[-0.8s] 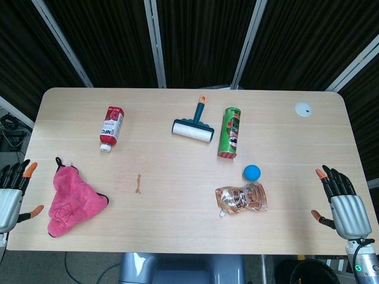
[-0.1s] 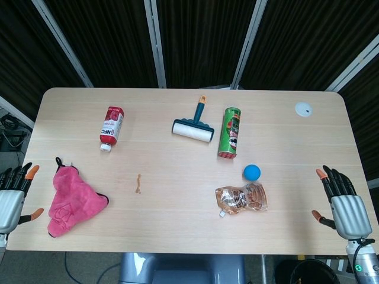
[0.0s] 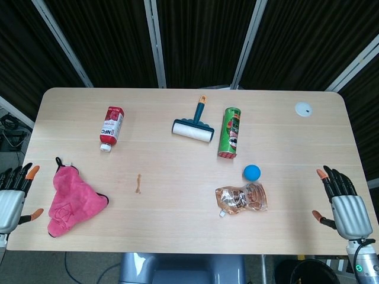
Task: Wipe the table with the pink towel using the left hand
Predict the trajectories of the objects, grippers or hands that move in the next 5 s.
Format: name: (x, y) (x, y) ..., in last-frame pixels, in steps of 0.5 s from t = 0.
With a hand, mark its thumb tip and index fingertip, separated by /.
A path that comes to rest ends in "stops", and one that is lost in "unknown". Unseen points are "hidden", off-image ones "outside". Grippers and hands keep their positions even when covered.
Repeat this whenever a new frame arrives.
pink towel: (74, 200) (74, 200) (74, 200) (74, 200) (79, 200) (93, 196) (136, 185) (152, 185) (139, 185) (126, 187) (143, 194)
left robot hand: (43, 209)/(39, 166) (44, 216)/(51, 175) (57, 212)/(70, 181) (68, 204)/(81, 182) (74, 201)/(82, 185) (86, 196)/(91, 186) (126, 189)/(131, 176) (142, 189)/(147, 177) (129, 192)/(133, 180) (116, 195)/(120, 182) (135, 201)/(139, 189)

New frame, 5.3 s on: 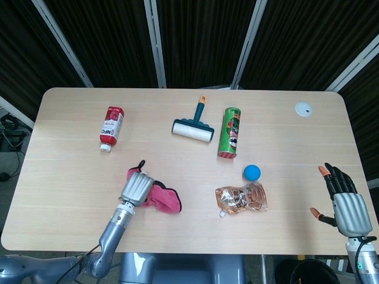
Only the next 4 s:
pink towel: (154, 194) (124, 177) (123, 176) (137, 179) (147, 181) (121, 175) (103, 176) (100, 184) (102, 186)
left robot hand: (147, 200)/(151, 188) (114, 183)/(116, 171) (113, 182)/(115, 169) (128, 185)/(131, 173) (138, 187)/(141, 174) (110, 178)/(111, 165) (92, 174)/(92, 153) (86, 177)/(86, 140) (83, 179)/(79, 138)

